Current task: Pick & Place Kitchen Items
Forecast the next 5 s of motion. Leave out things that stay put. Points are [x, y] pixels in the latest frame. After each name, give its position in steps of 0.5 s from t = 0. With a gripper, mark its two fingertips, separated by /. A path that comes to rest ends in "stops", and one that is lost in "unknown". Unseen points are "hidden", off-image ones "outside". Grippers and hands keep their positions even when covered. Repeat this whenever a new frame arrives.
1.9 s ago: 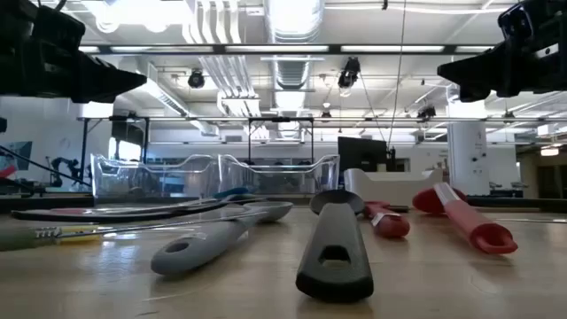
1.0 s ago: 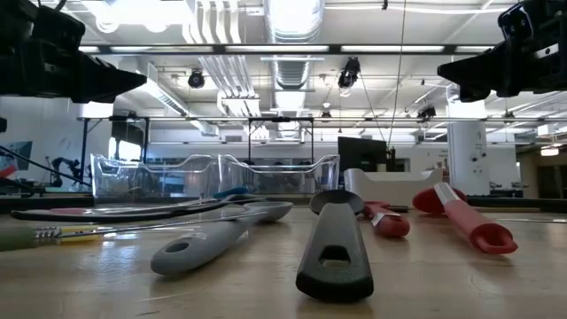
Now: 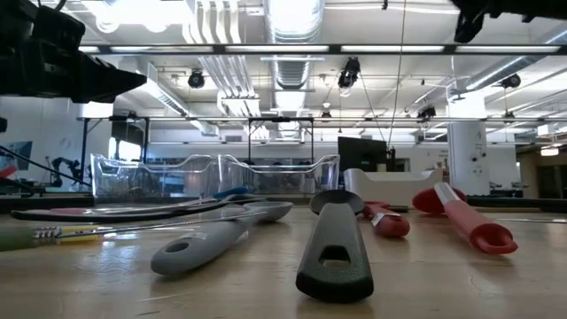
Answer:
thin metal utensil: [540, 222] [540, 222] [540, 222] [540, 222] [544, 220] [553, 216] [562, 213] hidden [503, 74] [477, 105] [427, 138]
red spoon with metal shaft: [462, 215] [462, 215] [462, 215] [462, 215] [462, 215] [462, 215] [462, 215] [441, 214] [442, 214] [439, 214] [437, 214]
robot's right gripper: outside [439, 58]/[439, 59] outside outside outside outside outside outside [512, 86]/[512, 86] [469, 117]/[470, 116] [437, 144]/[437, 143]

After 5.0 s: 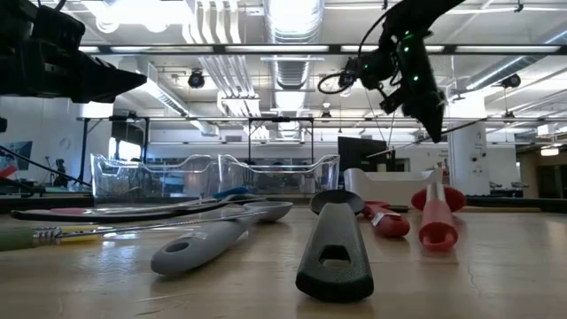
thin metal utensil: [427, 138] [415, 164] [411, 173] [408, 179] stops
robot's right gripper: [437, 144]/[437, 143] [421, 171]/[421, 171] [412, 188]/[412, 188] [408, 189]/[410, 187] [404, 161]/[410, 159] [394, 106]/[401, 109] [393, 63]/[398, 74] [428, 25]/[424, 46] outside/[538, 6] outside outside

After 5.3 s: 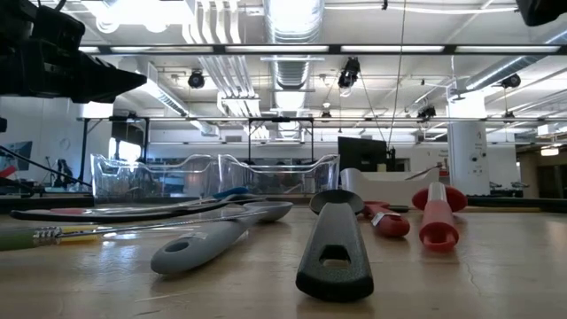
robot's right gripper: outside outside outside outside outside outside outside outside outside outside [497, 107]/[497, 107]

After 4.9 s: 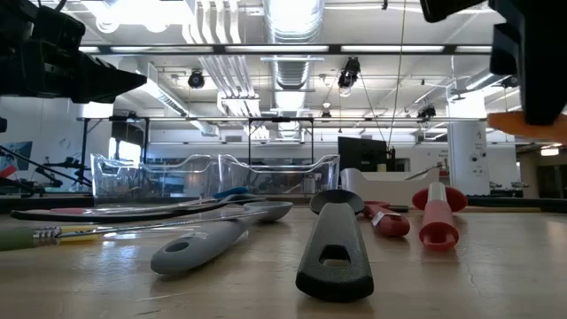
orange-handled knife: [551, 128] [478, 84] [351, 117] [304, 110] [255, 182] [261, 198] stops
robot's right gripper: [523, 120]/[523, 120] [418, 58]/[418, 58] [324, 81]/[324, 81] [297, 82]/[297, 82] [279, 122]/[279, 122] [292, 101]/[292, 101] [339, 58]/[339, 58] [399, 44]/[399, 44] [432, 84]/[432, 84] [442, 105]/[442, 105] [435, 129]/[422, 130]

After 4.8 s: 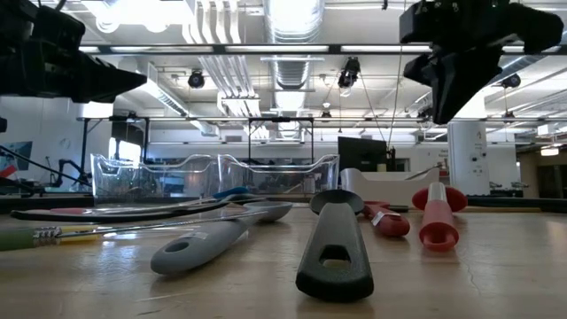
red spoon with metal shaft: [438, 214] [438, 214] [442, 214] [427, 149] [412, 85] [357, 73] [302, 61] [247, 49] [266, 39] [260, 32] [260, 37]
black serving spoon: [336, 239] [336, 239] [336, 239] [344, 233] [353, 227] stops
red peeler: [384, 218] [384, 218] [384, 218] [376, 214] [367, 210] stops
green-handled metal skewer: [111, 230] [111, 230] [111, 230] [101, 231] [90, 231] stops
robot's left gripper: [144, 90]/[143, 90] [143, 89]/[142, 88] [143, 89]/[142, 88] [143, 88]/[143, 87] [144, 81]/[144, 80] [155, 57]/[153, 50] [182, 11]/[181, 3] outside [218, 2]/outside outside outside
robot's right gripper: [441, 124]/[438, 124] [452, 163]/[425, 161] [463, 204]/[433, 200] [486, 190]/[480, 189] [464, 118]/[460, 119] [346, 46]/[346, 48] [276, 55]/[277, 56] [238, 56]/[239, 58] [254, 44]/[255, 45] [245, 32]/[246, 33] [246, 38]/[246, 39]

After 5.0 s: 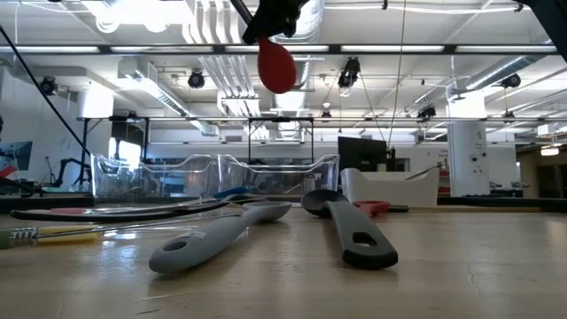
red spoon with metal shaft: [260, 37] [259, 41] [220, 61] [181, 83] [174, 110] [181, 120] [189, 129] [190, 115] [181, 133] [174, 137] [160, 144]
robot's left gripper: outside outside outside [177, 27]/[179, 27] [173, 67]/[173, 66] [173, 87]/[174, 86] [165, 85]/[167, 83] [175, 62]/[177, 61] [180, 82]/[182, 81] [175, 93]/[177, 92] [175, 89]/[176, 88]
robot's right gripper: [246, 38]/[246, 39] [248, 46]/[248, 48] [307, 58]/[308, 62] [311, 62]/[314, 66] [312, 64]/[315, 66] [314, 81]/[317, 82] [316, 86]/[319, 87] [308, 82]/[311, 83] stops

